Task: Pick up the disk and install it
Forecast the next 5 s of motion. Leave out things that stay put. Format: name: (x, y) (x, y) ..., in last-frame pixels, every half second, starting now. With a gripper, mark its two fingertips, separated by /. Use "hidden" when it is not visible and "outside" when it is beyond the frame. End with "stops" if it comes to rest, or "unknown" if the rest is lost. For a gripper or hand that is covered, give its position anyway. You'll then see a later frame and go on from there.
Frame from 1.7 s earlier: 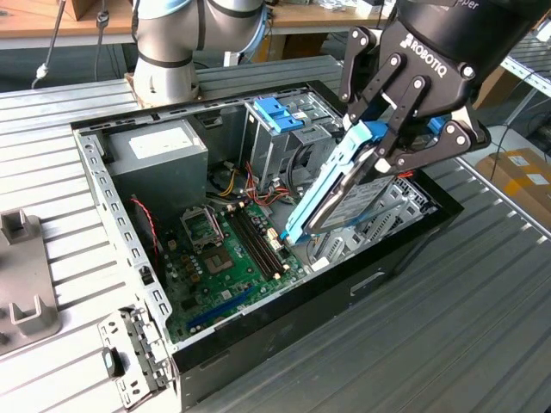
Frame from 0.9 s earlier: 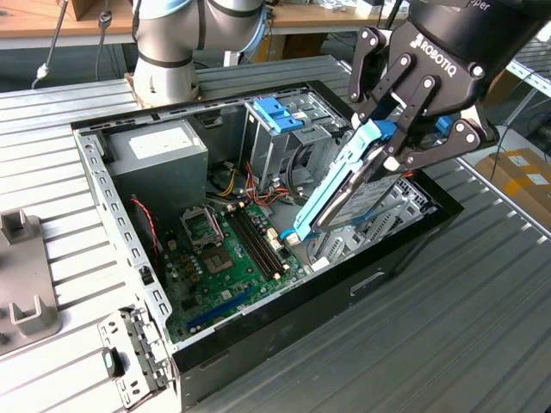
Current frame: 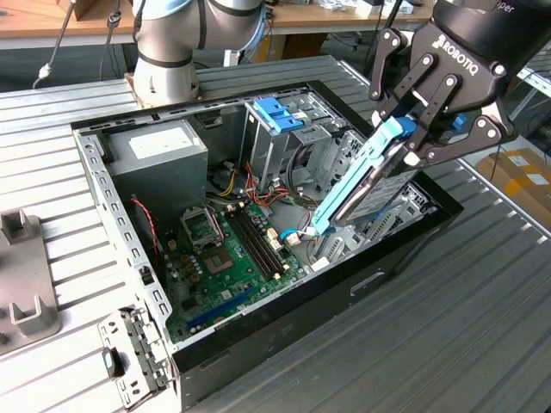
hard disk in blue caddy: (387, 169) (392, 168) (397, 167) (401, 166) (406, 165) (409, 164) (412, 161) (414, 159) (412, 158) stops
gripper: (379, 149)/(395, 169) (384, 148)/(401, 168) (389, 147)/(406, 166) (394, 146)/(411, 165) (398, 145)/(415, 164) (402, 144)/(419, 163) (406, 141)/(423, 159) (406, 138)/(422, 155) (406, 134)/(423, 151) (405, 132)/(421, 148) (403, 131)/(419, 148)

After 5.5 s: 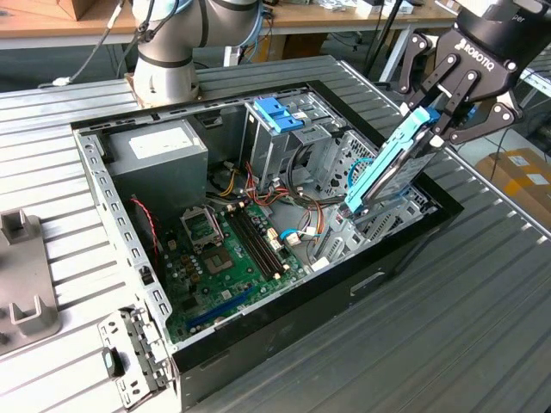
hard disk in blue caddy: (408, 156) (406, 159) (404, 162) (402, 165) (399, 167) (398, 168) (397, 169) (396, 173) (388, 183) (375, 199) (362, 214)
gripper: (403, 135)/(419, 151) (401, 140)/(416, 156) (399, 143)/(414, 159) (396, 148)/(410, 164) (394, 150)/(409, 166) (394, 152)/(408, 168) (392, 150)/(410, 169) (392, 149)/(410, 169) (392, 149)/(410, 169) (393, 148)/(411, 168) (395, 144)/(414, 165)

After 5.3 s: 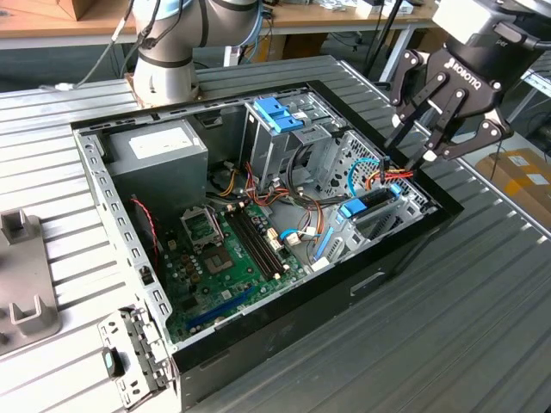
gripper: (395, 143)/(414, 163) (398, 139)/(417, 160) (396, 137)/(415, 157) (405, 146)/(410, 151) (414, 149)/(414, 149) (421, 146)/(421, 146) (428, 142)/(428, 142) (429, 140)/(429, 141) (429, 140)/(429, 141) (429, 140)/(429, 140) (425, 136)/(434, 145)

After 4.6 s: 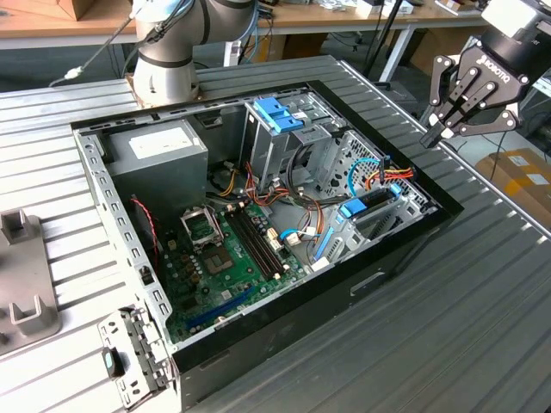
gripper: (429, 140)/(429, 140) (424, 135)/(434, 146) (420, 131)/(439, 151) (417, 137)/(438, 156) (415, 143)/(437, 162) (415, 148)/(436, 166) (415, 148)/(437, 166) (420, 147)/(442, 165) (425, 146)/(447, 163) stops

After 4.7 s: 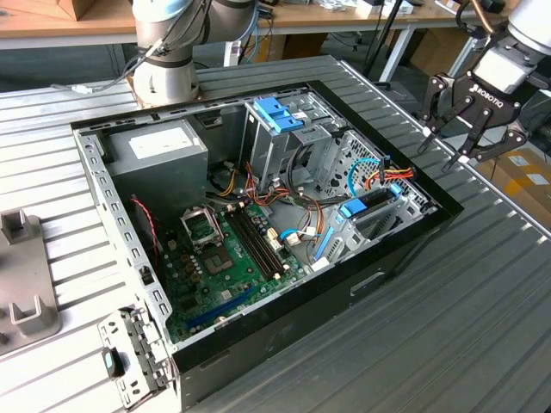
gripper: (425, 146)/(447, 163) (423, 149)/(445, 164) (419, 152)/(442, 168) (416, 156)/(438, 171) (412, 159)/(434, 175) (411, 161)/(433, 176) stops

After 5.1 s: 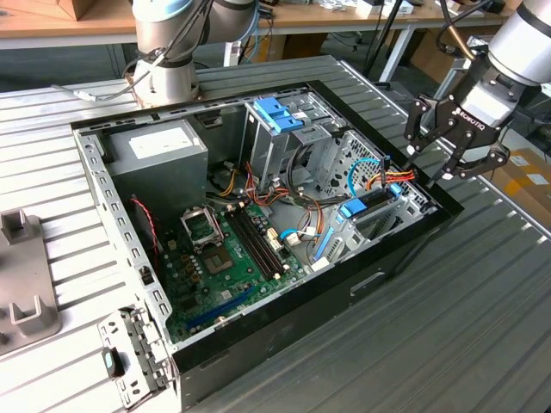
multicoloured power cable: (393, 177) (395, 176) (395, 176) (395, 176) (394, 176) (390, 176) (388, 177) (387, 177) (386, 177) (384, 177) (381, 178)
gripper: (409, 162)/(431, 178) (413, 166)/(426, 175) (417, 169)/(422, 172) (417, 169)/(422, 172) (415, 170)/(420, 173) (410, 172)/(415, 175) (409, 172)/(414, 176) (409, 173)/(414, 176) (407, 174)/(412, 178) (405, 176)/(409, 180) (402, 177)/(406, 181)

